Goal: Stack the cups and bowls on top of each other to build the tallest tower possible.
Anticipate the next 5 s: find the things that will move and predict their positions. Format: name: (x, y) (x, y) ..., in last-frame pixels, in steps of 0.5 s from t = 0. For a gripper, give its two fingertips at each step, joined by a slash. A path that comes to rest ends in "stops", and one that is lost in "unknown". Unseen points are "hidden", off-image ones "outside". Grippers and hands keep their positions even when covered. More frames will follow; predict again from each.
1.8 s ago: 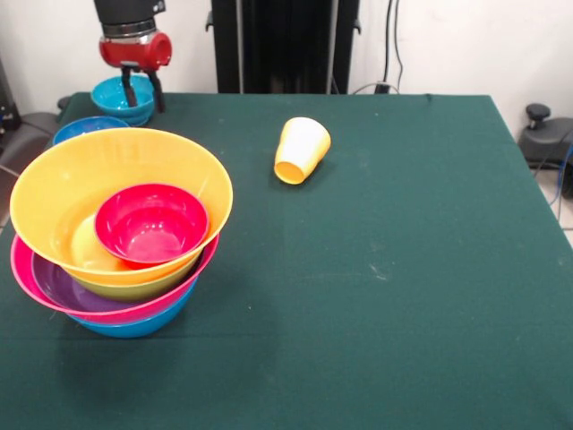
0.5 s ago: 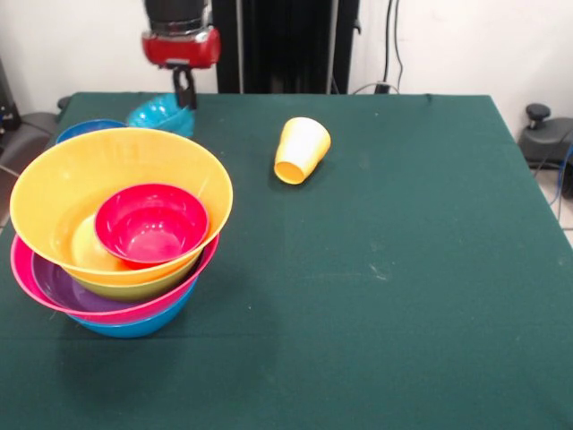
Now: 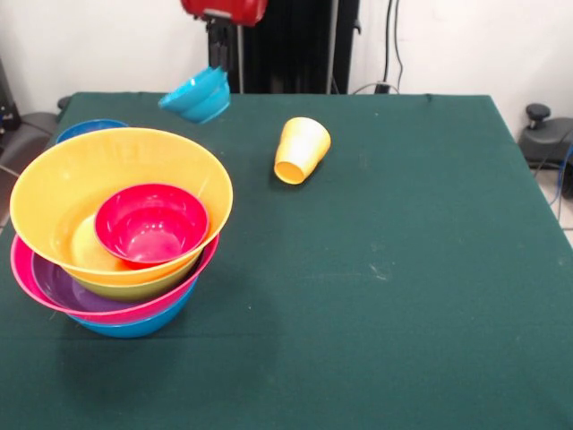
light blue bowl: (198, 96) (201, 75) (189, 45) (179, 44) (169, 65) (174, 110) (174, 124) (166, 126) (147, 129) (137, 157) (151, 219)
gripper: (223, 68)/(223, 68) (224, 48)/(224, 48) (211, 11)/(211, 11) outside (189, 30)/(189, 30) (193, 77)/(193, 77) (191, 97)/(191, 97) (182, 93)/(182, 93) (158, 84)/(158, 84) (143, 101)/(143, 101) (162, 125)/(123, 118)

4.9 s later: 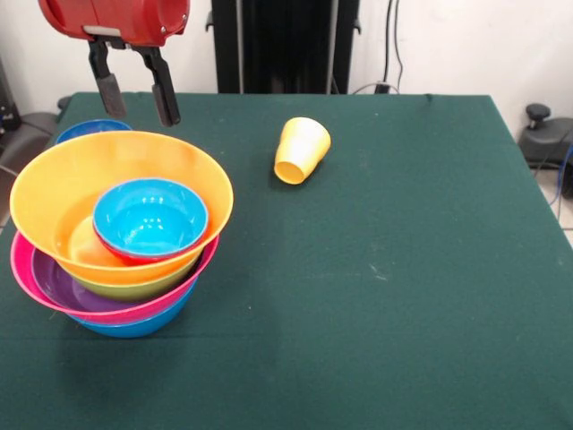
gripper: (161, 123)/(121, 116) (161, 125)/(122, 118) (165, 129)/(126, 123) (202, 94)/(162, 88) (182, 59)/(146, 53) (125, 55)/(96, 48) (104, 96)/(77, 89) (135, 125)/(108, 120) (153, 136)/(126, 132) (164, 145)/(137, 142) (166, 149)/(140, 146)

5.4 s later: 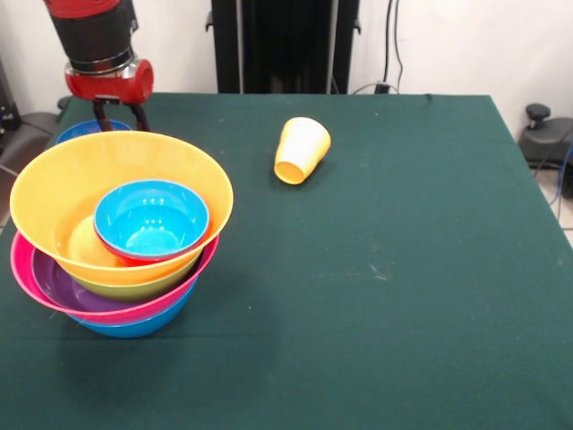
dark blue bowl: (93, 144) (93, 144) (97, 143) (96, 144) (91, 144) (98, 142) (131, 111) (171, 101) (195, 64) (214, 32) (200, 42)
gripper: (143, 142)/(117, 140) (141, 143)/(114, 141) (161, 158)/(135, 157) (151, 161)/(126, 160) (133, 158)/(128, 158) (127, 145)/(127, 145) (172, 110)/(172, 110) (213, 103)/(213, 103) (238, 53)/(238, 53) (262, 10)/(262, 10) (245, 29)/(245, 29)

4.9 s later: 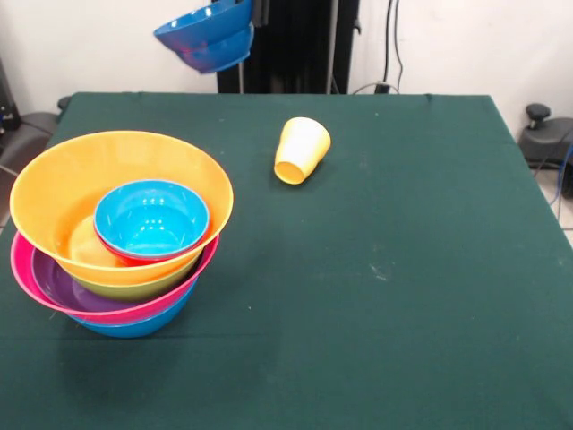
dark blue bowl: (207, 35) (172, 73) (149, 125) (159, 192) (159, 216) (154, 212) stops
gripper: (250, 25)/(250, 25) (219, 58)/(219, 58) (195, 109)/(195, 109) (190, 163)/(190, 163) (213, 175)/(168, 164) (217, 176)/(170, 164) (218, 182)/(172, 171) (227, 180)/(182, 169) (270, 152)/(228, 141) (315, 112)/(273, 100) (318, 123)/(277, 110)

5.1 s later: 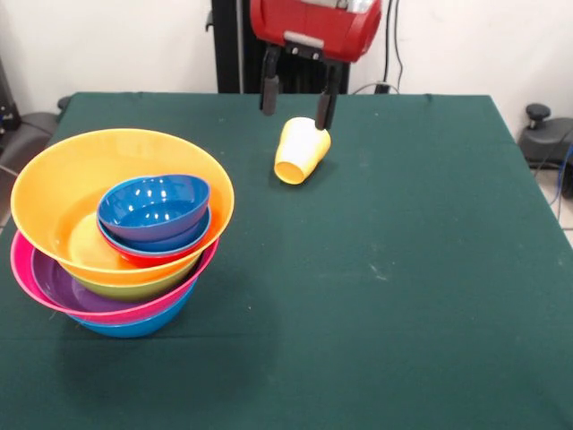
gripper: (313, 129)/(273, 117) (303, 161)/(266, 149) (321, 143)/(289, 133) (325, 128)/(295, 118) (319, 130)/(290, 119) (321, 151)/(294, 141) (323, 158)/(297, 148) (322, 159)/(297, 149) (321, 161)/(296, 151) (316, 167)/(291, 158) (283, 146)/(259, 136)

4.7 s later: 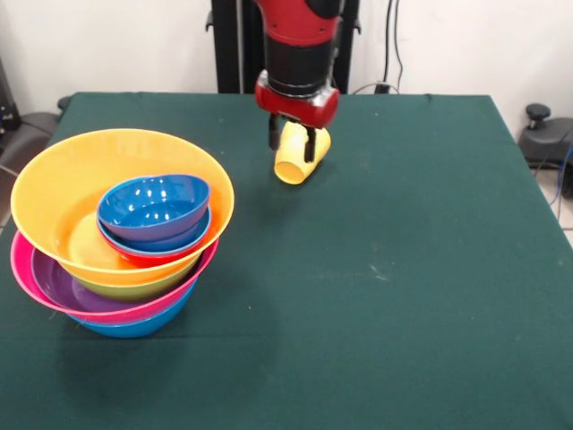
yellow cup: (302, 150) (302, 150) (302, 150) (302, 150) (304, 152) (305, 153) (311, 156) (310, 156) (294, 148) (292, 140) (292, 139)
gripper: (304, 161)/(279, 151) (273, 137)/(250, 126) (278, 128)/(254, 118) (292, 128)/(267, 119) (298, 149)/(273, 140) (300, 150)/(275, 142) (311, 158)/(286, 150) (314, 171)/(288, 161) (314, 181)/(290, 171) (319, 182)/(295, 173) (319, 180)/(295, 171)

